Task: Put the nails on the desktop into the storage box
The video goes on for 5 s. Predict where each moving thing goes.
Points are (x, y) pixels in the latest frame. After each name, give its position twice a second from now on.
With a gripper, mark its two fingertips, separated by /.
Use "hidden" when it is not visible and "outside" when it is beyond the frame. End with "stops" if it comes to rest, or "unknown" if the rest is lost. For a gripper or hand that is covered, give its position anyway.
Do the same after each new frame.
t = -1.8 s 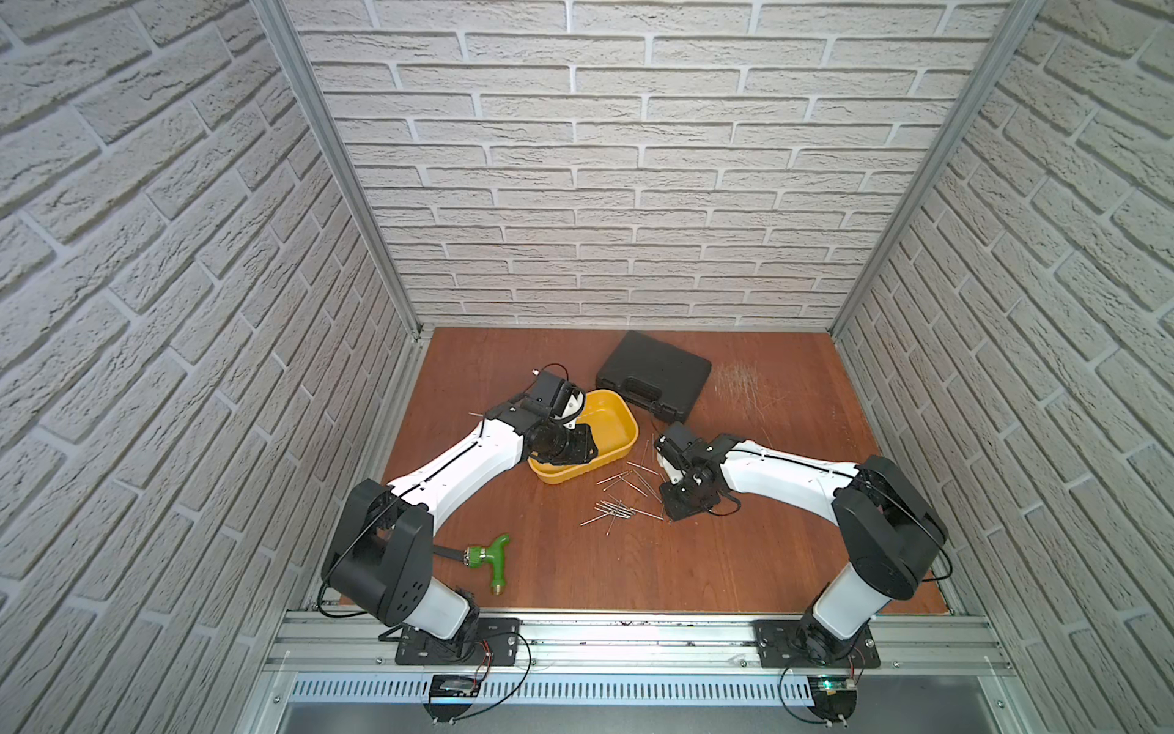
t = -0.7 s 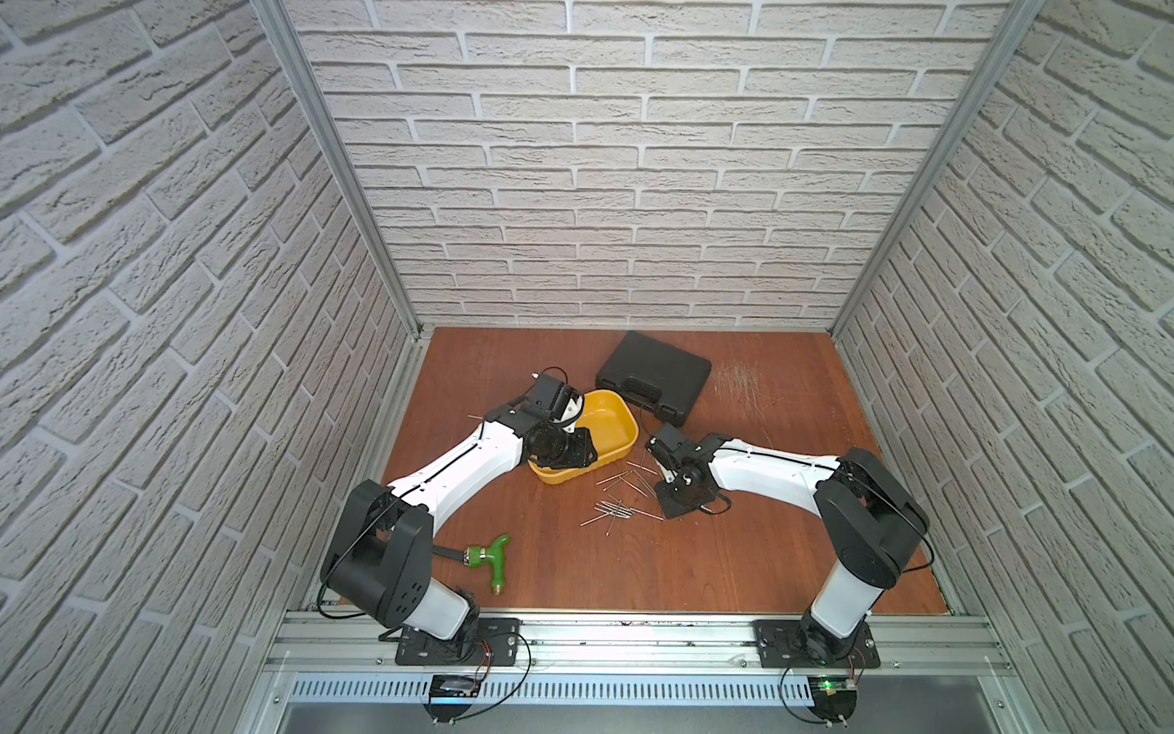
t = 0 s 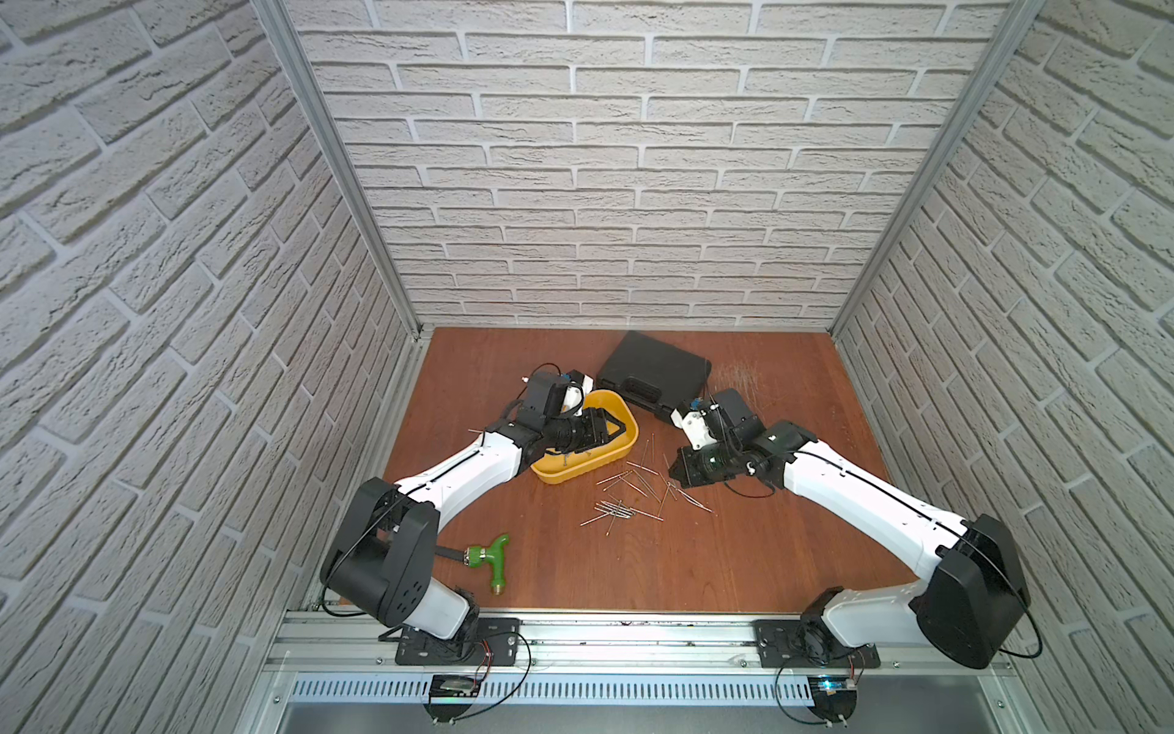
robot's left gripper: (608, 434)/(625, 429) (626, 423)/(640, 418) (637, 427)/(644, 425) (639, 430)/(649, 426) (639, 437)/(650, 431) (607, 456)/(622, 455) (602, 472)/(618, 472) stops
robot's right gripper: (671, 474)/(672, 473) (642, 456)/(643, 456) (640, 456)/(641, 456) (641, 456)/(642, 456) (639, 449)/(640, 449) (658, 490)/(674, 486) (692, 497)/(718, 493) (690, 501)/(716, 496) (691, 511)/(714, 507) (693, 515)/(705, 513) (695, 517)/(697, 517)

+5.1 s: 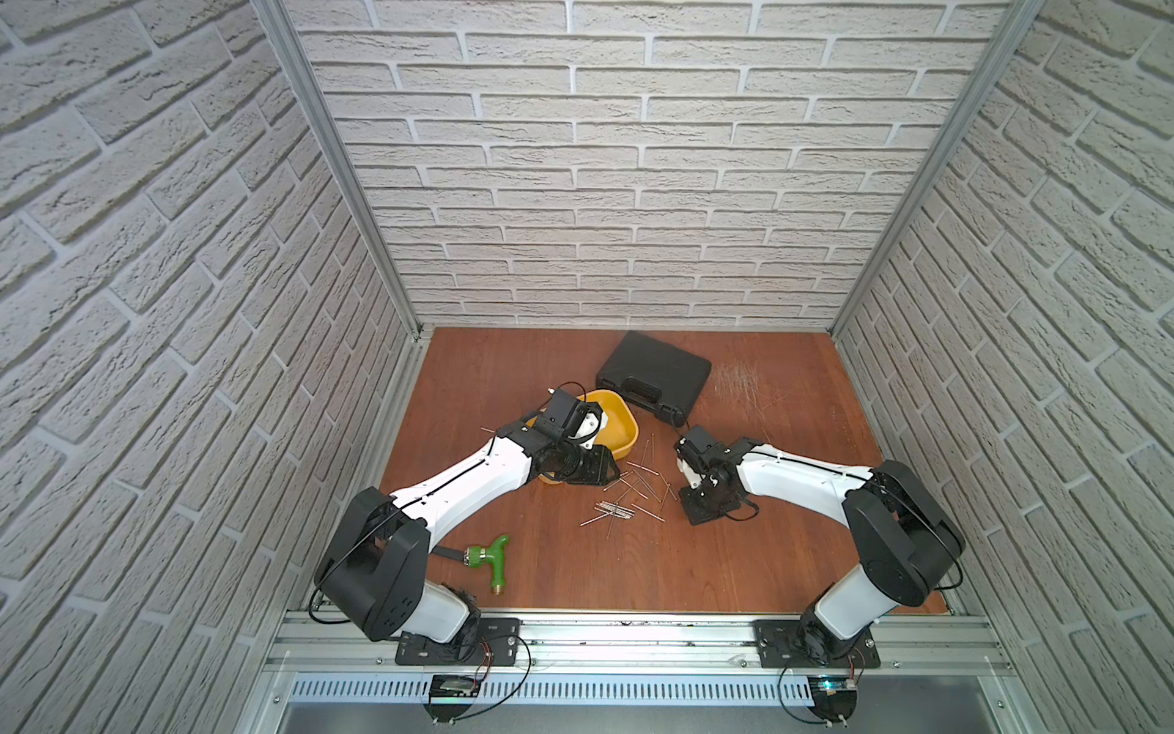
thin steel nail: hidden hidden (746, 544) (742, 574) (731, 593) stops
thin steel nail: (686, 494) (678, 486) (656, 469) (646, 458) (642, 453) (640, 452) (639, 452) (632, 451) (593, 442) (574, 443) (576, 448)
robot's left gripper: (603, 475)/(619, 476) (609, 463)/(624, 461) (621, 441)/(632, 436) (633, 445)/(643, 440) (632, 446)/(643, 441) (628, 440)/(639, 435) (637, 446)/(648, 442) (642, 446)/(643, 446) (594, 430)/(595, 429) (580, 434)/(581, 434) (574, 443)/(583, 440)
robot's right gripper: (696, 517)/(697, 517) (686, 505)/(688, 505) (659, 480)/(660, 480) (648, 469)/(648, 469) (645, 467)/(646, 467) (646, 464)/(647, 464) (638, 466)/(639, 465) (630, 466)/(641, 464) (646, 470)/(675, 459) (693, 521)/(723, 510) (712, 572)/(740, 568)

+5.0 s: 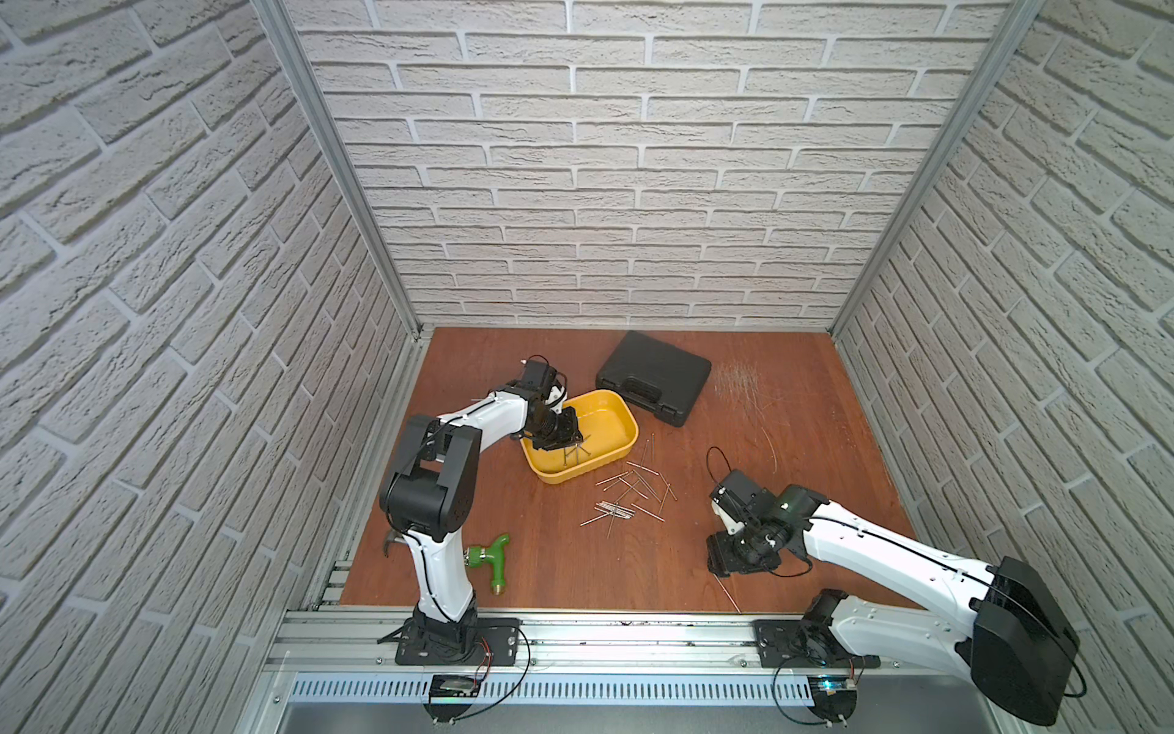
thin steel nail: (725, 591) (725, 591) (725, 591) (683, 541) (651, 483) (644, 462) (651, 452) (656, 450) (658, 448) (655, 441) hidden
robot's left gripper: (575, 443)/(583, 440) (576, 436)/(589, 432) (576, 423)/(590, 419) (580, 441)/(596, 436) (600, 443)/(618, 440) (625, 459)/(642, 459) (642, 457)/(657, 459) (651, 456)/(663, 458) (652, 455)/(666, 458) (657, 463)/(667, 466) (661, 464)/(662, 464)
robot's right gripper: (710, 569)/(739, 565) (713, 588)/(737, 584) (729, 586)/(731, 586) (682, 535)/(683, 535) (651, 477)/(652, 477) (645, 460)/(646, 460) (651, 451)/(652, 451) (656, 449)/(657, 449) (659, 447)/(659, 448) (655, 436)/(656, 436) (653, 438)/(655, 439)

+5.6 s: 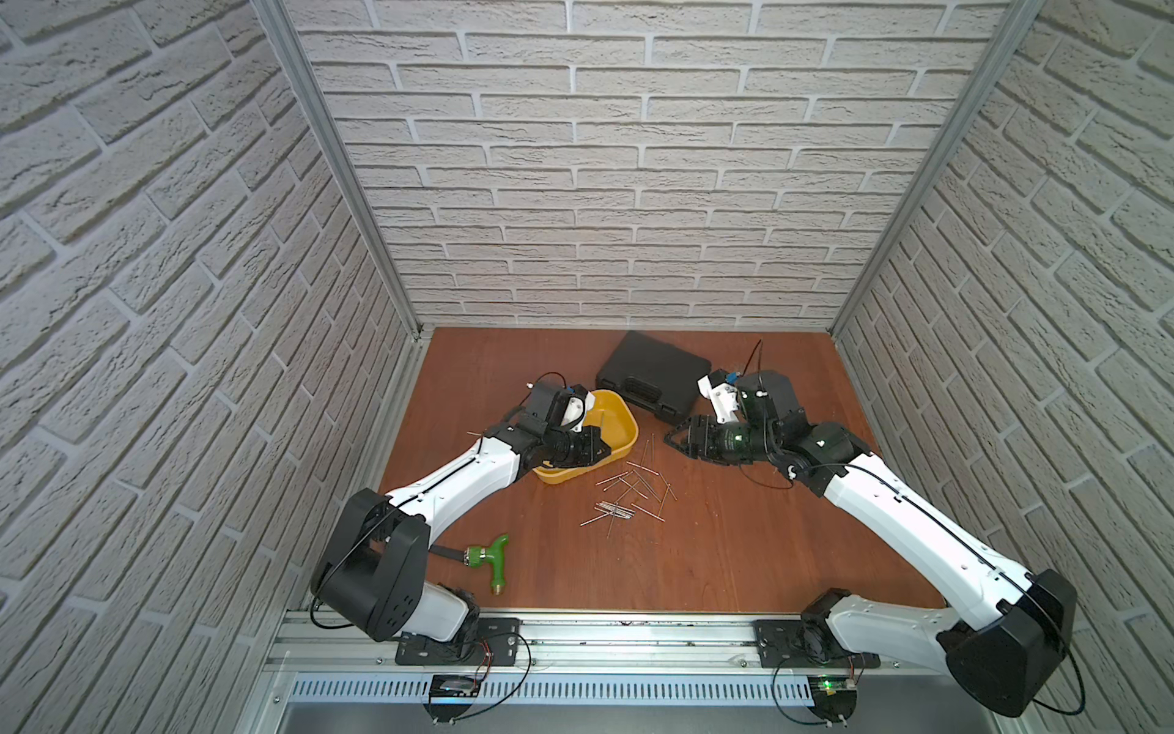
thin steel nail: (644, 512) (644, 512) (644, 512) (644, 512) (644, 512) (644, 512) (641, 503) (637, 492) (639, 492) (639, 487) (637, 480)
robot's left gripper: (608, 452)/(610, 452) (589, 442)/(590, 441) (589, 448)/(591, 448) (584, 453)/(592, 451) (578, 449)/(593, 445) (567, 450)/(584, 446) (563, 451)/(579, 447) (572, 457)/(598, 459) (599, 444)/(616, 491) (613, 449)/(608, 491) (624, 465)/(613, 497)
robot's right gripper: (664, 439)/(682, 443) (651, 467)/(670, 467) (657, 479)/(678, 477) (661, 508)/(683, 504) (649, 524)/(664, 515) (644, 519)/(656, 508) (648, 513)/(649, 512) (637, 501)/(638, 501) (642, 499)/(643, 499) (634, 504)/(635, 504) (628, 495)/(628, 495)

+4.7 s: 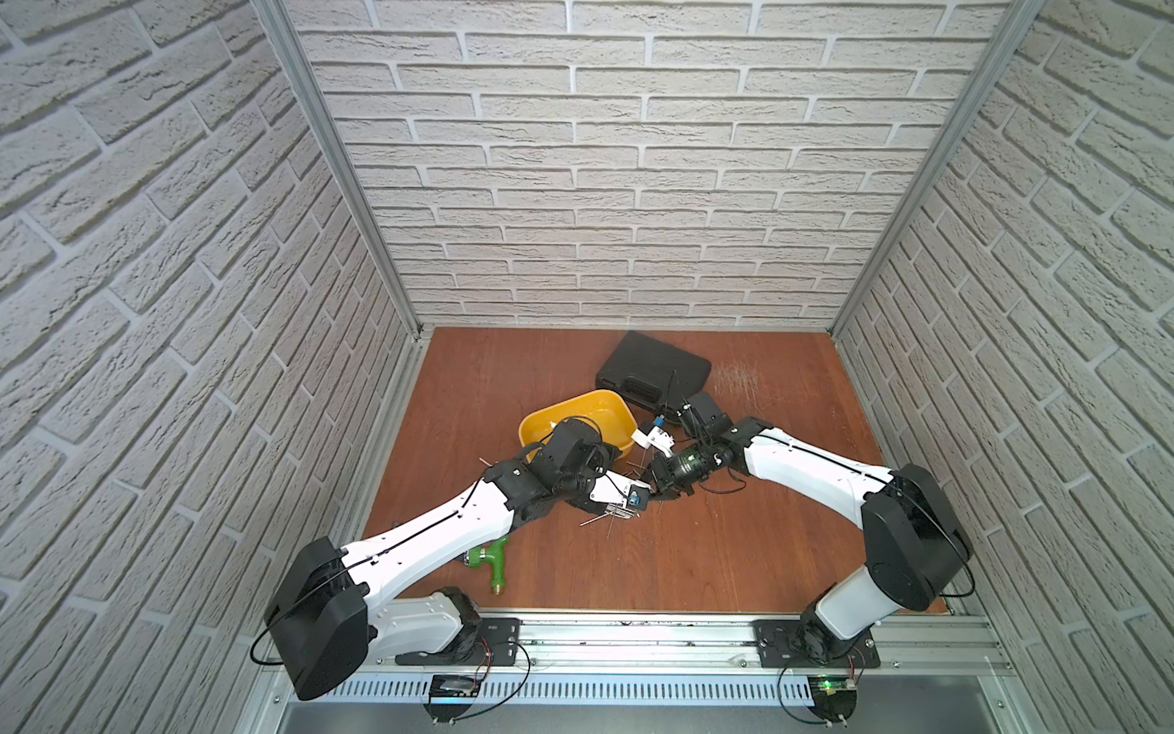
robot's left gripper: (620, 453)/(612, 491) (626, 473)/(618, 495) (622, 483)/(619, 489) (618, 488)/(617, 490) (590, 434)/(591, 436) (571, 450)/(573, 450) (568, 462)/(570, 462) (566, 464)/(574, 462) (564, 451)/(578, 447) (560, 455)/(578, 453) (559, 460)/(578, 458)
robot's right gripper: (630, 499)/(631, 499) (628, 495)/(628, 495) (627, 496)/(628, 496) (630, 478)/(637, 482) (670, 439)/(685, 442) (660, 464)/(678, 462) (657, 486)/(676, 480) (662, 496)/(682, 490) (664, 505)/(683, 498) (659, 518)/(677, 512) (655, 509)/(670, 504)

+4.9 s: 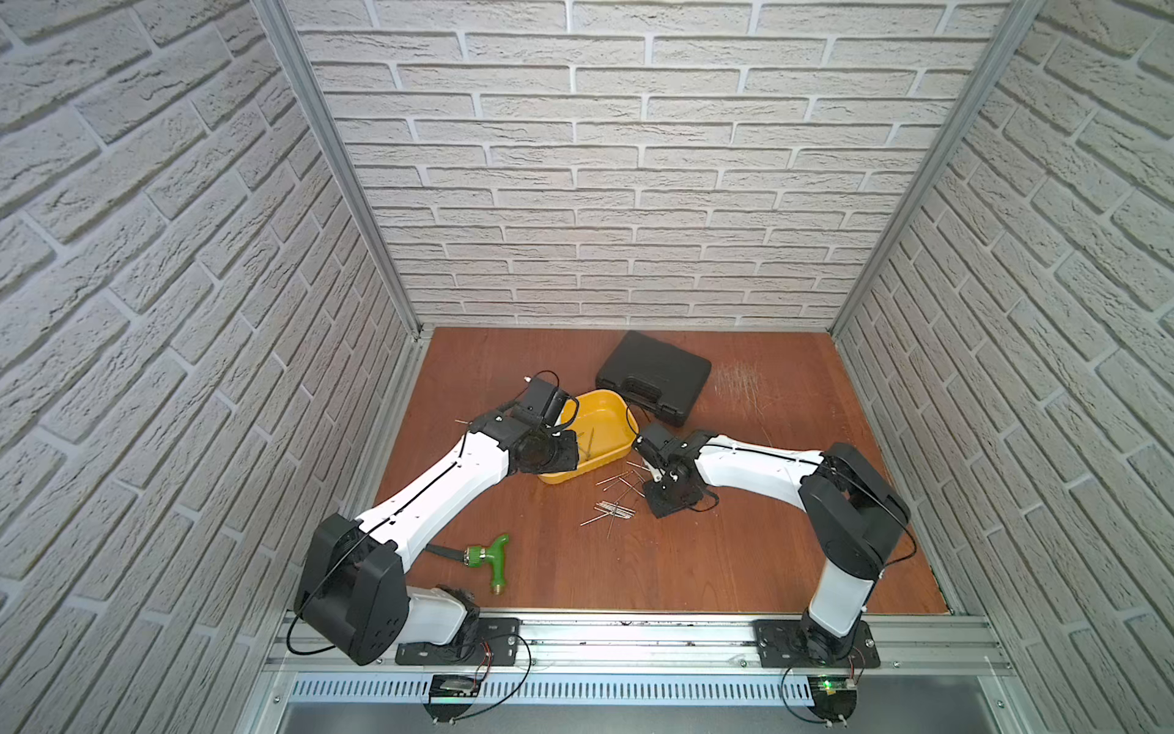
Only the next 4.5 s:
robot's left gripper: (559, 460)/(578, 458) (560, 461)/(579, 459) (560, 461)/(581, 460) (563, 451)/(591, 457) (579, 447)/(595, 484) (597, 437)/(598, 488) (619, 447)/(608, 488) (619, 472)/(608, 495) (615, 487)/(615, 489) (613, 485)/(612, 487)
robot's right gripper: (654, 510)/(671, 505) (663, 504)/(670, 502) (673, 502)/(674, 501) (675, 483)/(676, 482) (654, 484)/(655, 484) (638, 499)/(638, 499) (627, 502)/(627, 503) (623, 502)/(624, 502) (623, 502)/(623, 502) (632, 479)/(641, 482)

